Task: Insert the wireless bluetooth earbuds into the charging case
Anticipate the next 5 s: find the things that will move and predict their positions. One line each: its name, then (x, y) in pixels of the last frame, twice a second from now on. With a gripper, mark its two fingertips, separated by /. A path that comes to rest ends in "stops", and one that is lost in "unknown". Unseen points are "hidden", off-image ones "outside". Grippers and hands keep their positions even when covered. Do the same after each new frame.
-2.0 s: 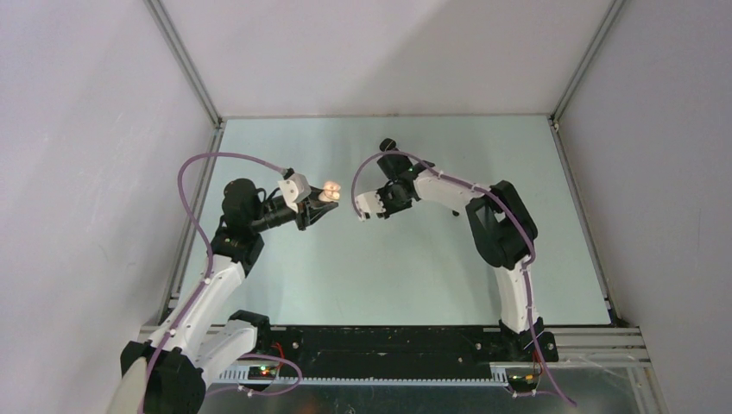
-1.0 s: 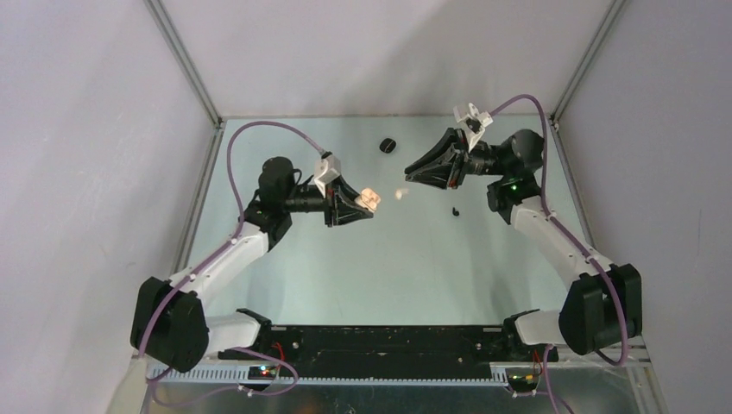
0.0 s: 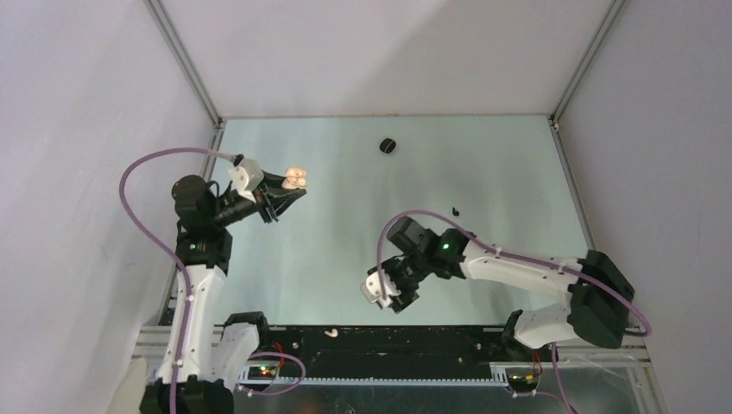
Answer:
pale pink charging case: (295, 180) (292, 186) (290, 193) (288, 197) (288, 197) (292, 194) (307, 189) (328, 198) (349, 206) stops
pale pink earbud: (332, 333) hidden hidden hidden hidden hidden (348, 263) (359, 239) (370, 216) (370, 212) (366, 216)
robot's left gripper: (301, 182)/(305, 189) (294, 198)/(299, 205) (293, 196)/(298, 204) (293, 197)/(298, 204) (293, 197)/(298, 205) (293, 195)/(298, 202) (321, 194)/(325, 201) (347, 207)/(349, 215) (360, 213)/(361, 221) (360, 208)/(361, 216) (355, 205)/(357, 214)
robot's right gripper: (388, 305)/(375, 286) (355, 329)/(342, 311) (344, 338)/(334, 324) (336, 335)/(330, 327) (335, 335)/(332, 330) (339, 322)/(336, 318) (360, 254)/(359, 249) (382, 216)/(381, 212) (378, 212)/(378, 210) (373, 213)/(372, 211) (366, 220)/(366, 218)

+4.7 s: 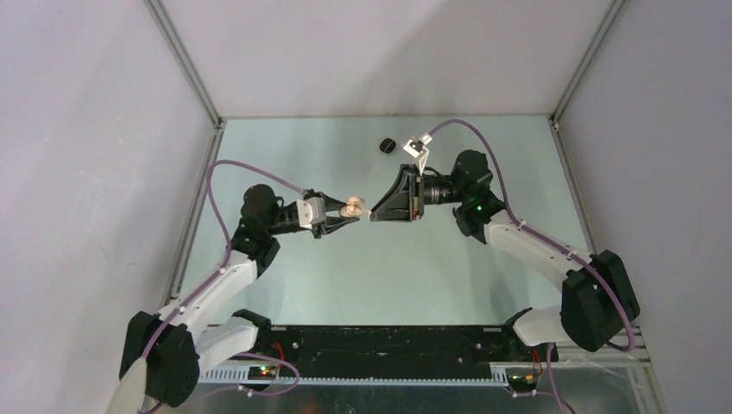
pale pink charging case: (353, 208) (350, 208) (347, 207) (347, 209) (349, 211) (349, 212) (350, 214) (347, 210) (343, 205) stops
pale pink earbud: (367, 214) (365, 218) (362, 222) (359, 223) (356, 221) (353, 222) (351, 223) (360, 240) (370, 260) hidden hidden
robot's left gripper: (358, 208)/(359, 217) (353, 206)/(356, 214) (353, 205)/(356, 214) (353, 207)/(356, 216) (355, 210)/(357, 218) (356, 212)/(358, 221) (356, 213)/(358, 221) (356, 213)/(358, 221) (348, 204)/(351, 213) stops
robot's right gripper: (370, 216)/(369, 213) (364, 223)/(364, 221) (362, 224)/(361, 222) (359, 223)/(359, 221) (356, 222)/(356, 220) (354, 221)/(354, 219) (352, 225)/(352, 222) (355, 221)/(355, 218) (380, 246)/(377, 233) (390, 267)/(382, 253) (376, 267)/(366, 254)

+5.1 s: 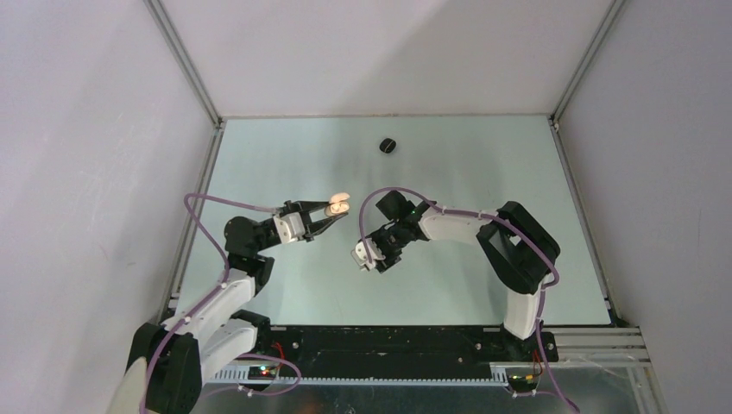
pale pink charging case: (337, 204) (336, 204) (335, 204) (335, 204) (334, 204) (342, 220) (350, 239) (351, 244) stops
pale pink earbud: hidden hidden hidden hidden (372, 258) (371, 254) (371, 249) (364, 257) (361, 254) stops
robot's left gripper: (344, 202)/(347, 211) (342, 202)/(345, 210) (341, 202)/(345, 210) (340, 201)/(343, 209) (341, 202)/(344, 211) (347, 214)/(349, 223) (354, 239)/(354, 247) (355, 244)/(354, 252) stops
robot's right gripper: (376, 267)/(366, 253) (371, 267)/(362, 257) (371, 268)/(363, 262) (369, 269)/(365, 266) (375, 266)/(373, 263) (384, 242)/(383, 240) (376, 249)/(375, 246) (367, 261)/(367, 258) (363, 259)/(363, 257) stops

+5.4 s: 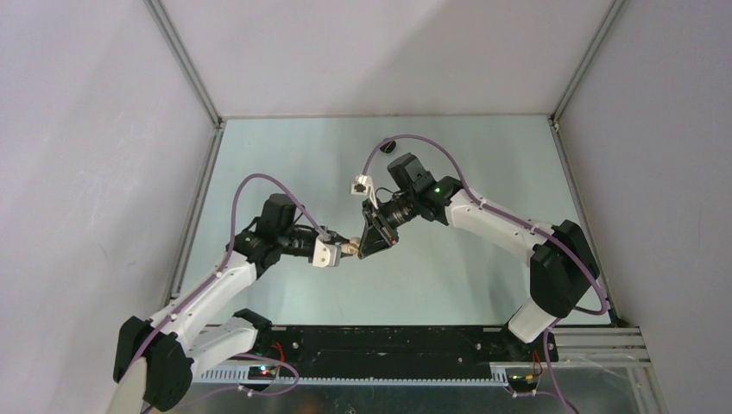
pale pink charging case: (351, 246) (351, 247) (351, 249) (351, 251) (353, 253) (354, 254) (355, 254) (357, 250) (359, 231) (352, 211) (312, 190)
pale pink earbud: (356, 252) (356, 253) (356, 253) (356, 254) (356, 256) (357, 257) (356, 257) (357, 254) (374, 278) (354, 280) (301, 256)
robot's left gripper: (355, 245)/(354, 254) (355, 246)/(354, 255) (356, 249)/(354, 258) (356, 252)/(354, 260) (360, 254)/(357, 263) (360, 257)/(358, 265) (361, 260)/(358, 269) (362, 253)/(359, 262) (368, 232)/(367, 241) (365, 219)/(365, 228) (321, 183)/(325, 192)
robot's right gripper: (358, 255)/(358, 253) (357, 256)/(357, 254) (358, 257)/(358, 255) (358, 257)/(358, 256) (359, 258)/(359, 256) (360, 257)/(360, 253) (365, 253)/(365, 247) (378, 254)/(375, 244) (389, 237)/(387, 226) (390, 237)/(387, 223) (388, 261)/(383, 242)

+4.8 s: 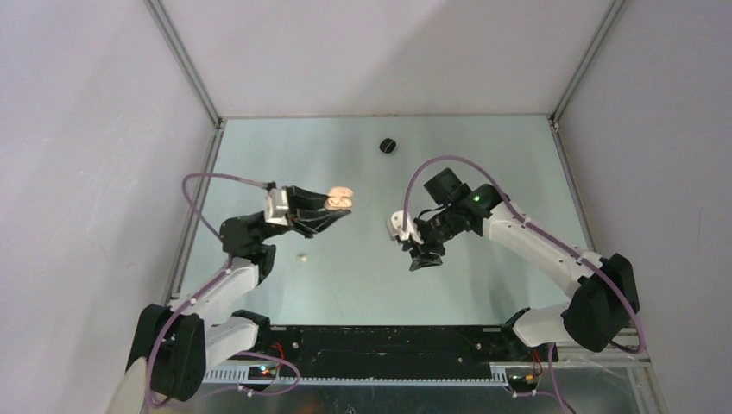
pale pink charging case: (339, 199) (268, 174) (259, 175) (251, 177) (249, 177) (249, 177) (295, 176) (345, 179) (355, 183) (359, 194) (360, 195)
pale pink earbud: (303, 257) (299, 253) hidden hidden hidden hidden (371, 184) (381, 180) (374, 182) (365, 191) (363, 194)
robot's left gripper: (347, 200)/(349, 208) (275, 171)/(282, 178) (255, 170)/(263, 176) (255, 172)/(263, 179) (255, 172)/(263, 179) (256, 172)/(263, 179) (300, 174)/(306, 182) (358, 182)/(362, 189) (363, 183)/(367, 190) (369, 193)/(371, 201) (370, 196)/(372, 204)
robot's right gripper: (409, 269)/(403, 251) (338, 231)/(336, 208) (311, 256)/(307, 235) (305, 266)/(299, 246) (299, 255)/(296, 246) (301, 254)/(299, 251) (349, 202)/(349, 199) (380, 180)/(380, 177) (373, 183)/(373, 180) (364, 191)/(363, 189) (361, 194)/(361, 192)

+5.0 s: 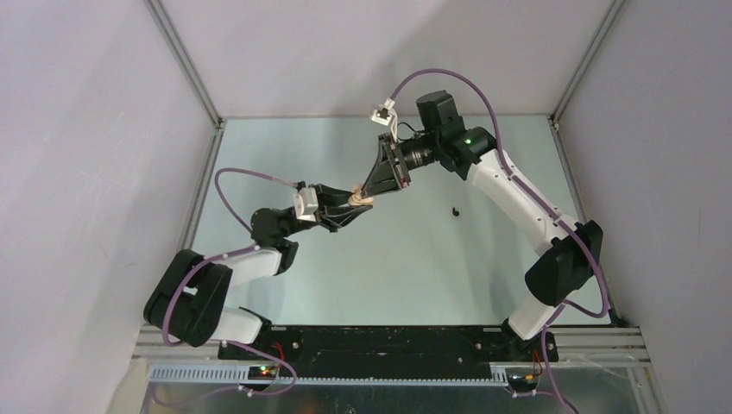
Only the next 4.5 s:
robot's right gripper: (361, 195)/(361, 193) (360, 197)/(360, 195) (360, 198)/(360, 196) (361, 200)/(361, 198) (361, 200)/(361, 198) (361, 199)/(361, 196) (363, 202)/(364, 194) (379, 195)/(379, 178) (375, 216)/(370, 199) (400, 225)/(392, 192)

